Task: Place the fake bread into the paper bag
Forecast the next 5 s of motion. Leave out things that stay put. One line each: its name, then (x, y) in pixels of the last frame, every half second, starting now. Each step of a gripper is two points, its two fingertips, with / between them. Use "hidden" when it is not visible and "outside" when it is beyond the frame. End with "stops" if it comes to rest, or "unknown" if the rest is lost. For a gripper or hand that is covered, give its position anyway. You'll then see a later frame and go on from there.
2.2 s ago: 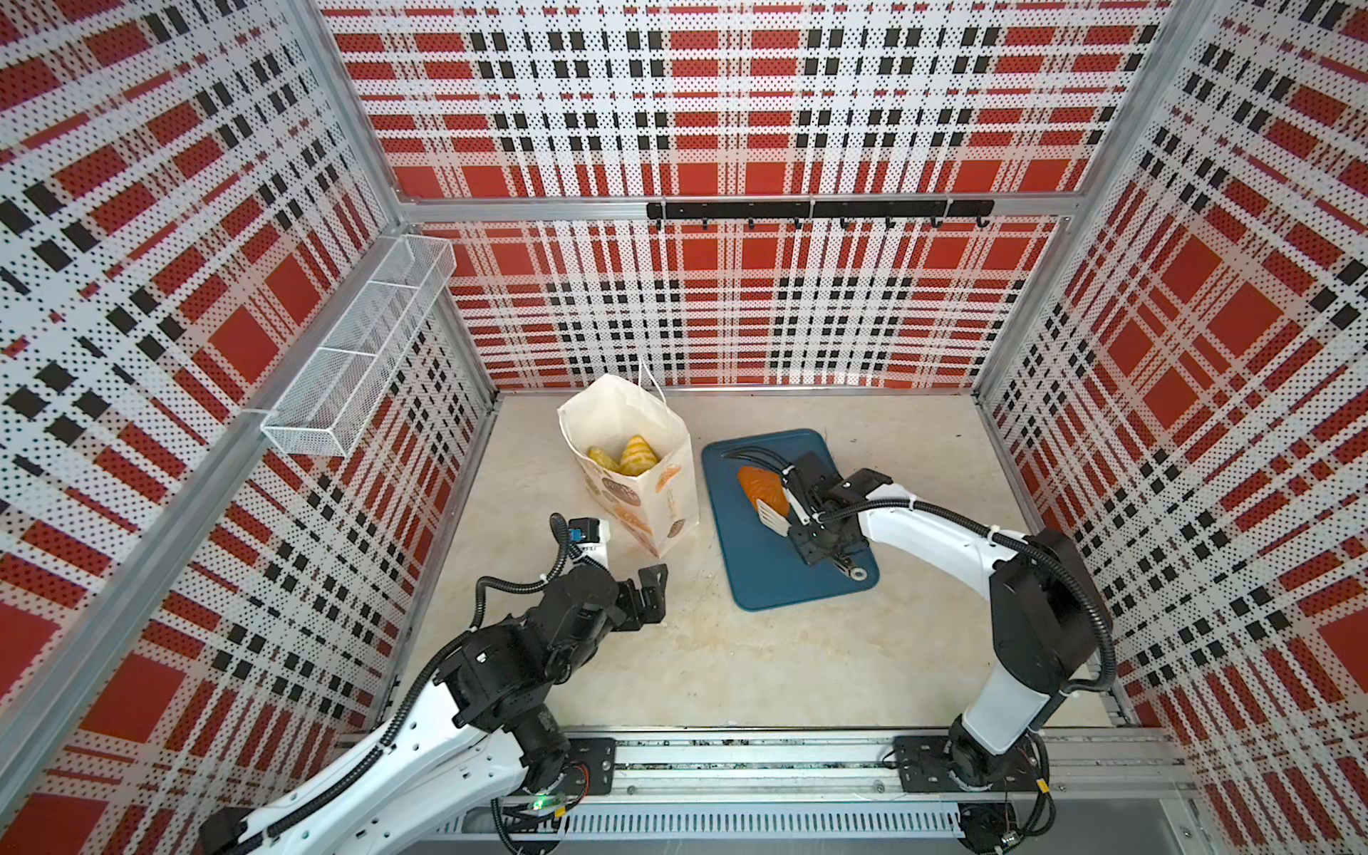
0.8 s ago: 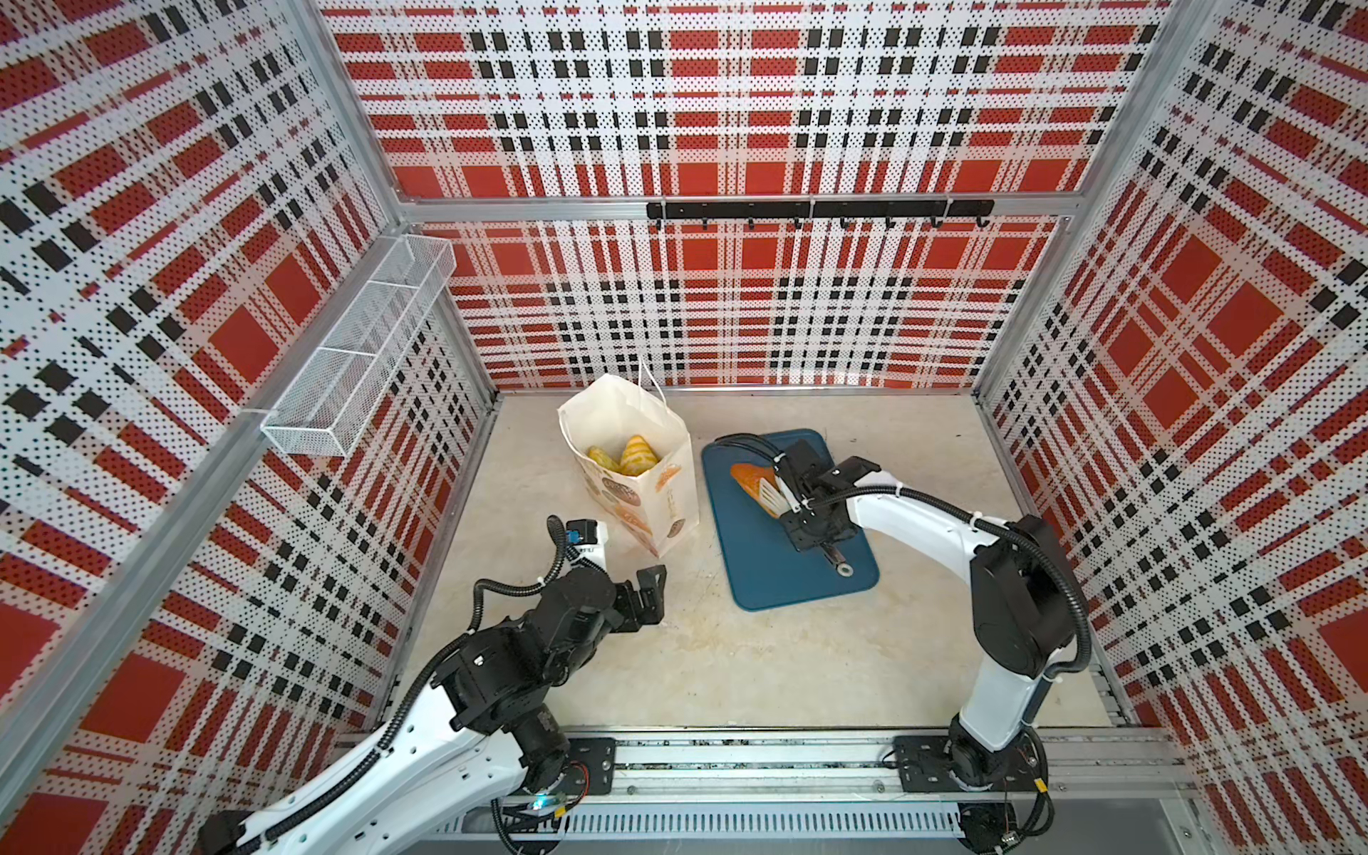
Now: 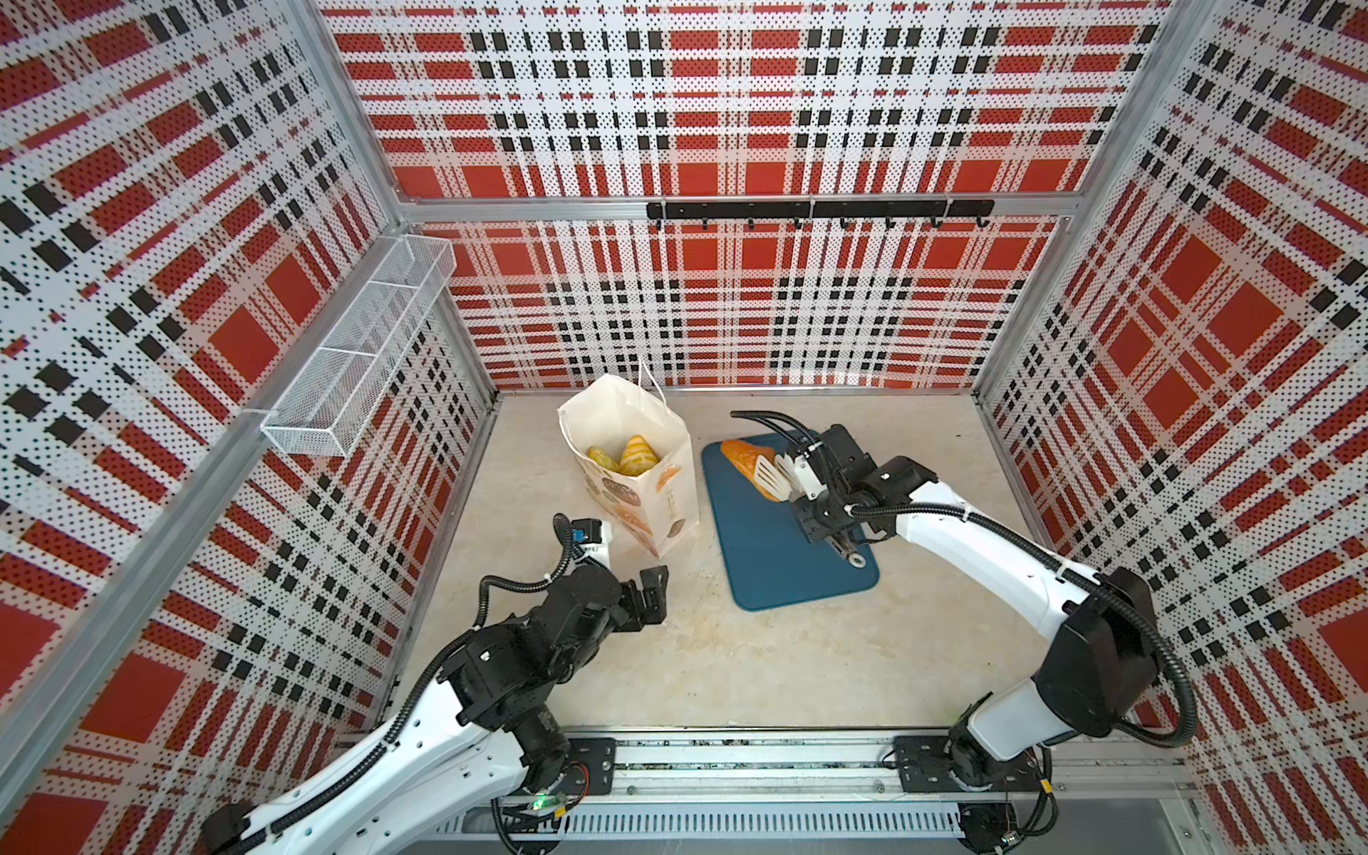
orange fake bread: (750, 466) (744, 423) (716, 380) (656, 377) (615, 407) (613, 420) (612, 419) (609, 422) (616, 459) stops
tongs with white tips: (806, 509) (804, 479) (784, 447) (733, 442) (697, 463) (692, 470) (689, 468) (687, 461) (688, 465) (748, 468) (839, 502)
robot's left gripper: (609, 575)/(665, 572) (609, 575)/(665, 571) (608, 575)/(664, 571) (606, 573)/(661, 570) (592, 572)/(648, 567) (578, 559)/(637, 555) (577, 556)/(637, 553) (580, 556)/(639, 554) (578, 557)/(637, 554) stops
robot's right gripper: (800, 520)/(814, 513) (793, 491)/(808, 485) (769, 460)/(784, 453) (721, 458)/(736, 448) (688, 482)/(702, 470) (686, 487)/(700, 476) (685, 484)/(702, 471) (679, 477)/(698, 462) (678, 479)/(707, 455) (752, 472)/(785, 450) (844, 514)/(879, 504)

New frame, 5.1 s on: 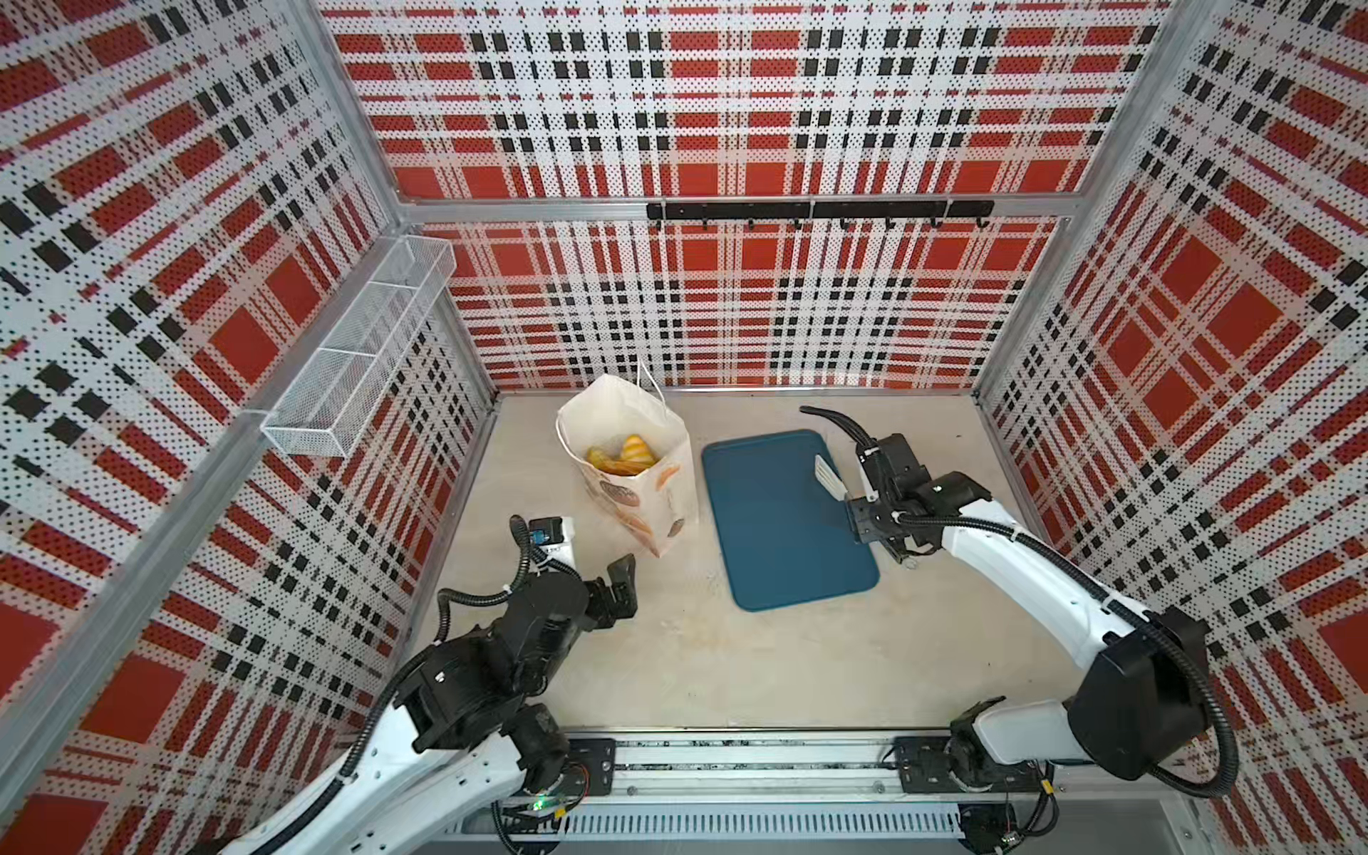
tongs with white tips: (857, 509) (891, 525) (894, 528) (889, 526) stops
robot's left gripper: (571, 565)/(631, 559) (568, 570)/(628, 562) (571, 572)/(631, 565) (571, 575)/(631, 566) (581, 573)/(640, 565) (576, 572)/(635, 562) (556, 570)/(615, 554) (547, 557)/(606, 542) (536, 535)/(595, 527) (544, 518)/(596, 514) (541, 500)/(593, 495)
robot's right gripper: (856, 521)/(891, 512) (892, 540)/(927, 539) (889, 539)/(922, 539) (882, 533)/(917, 534) (872, 536)/(917, 538) (876, 536)/(927, 540) (890, 515)/(944, 516) (898, 505)/(951, 508) (889, 502)/(941, 502) stops

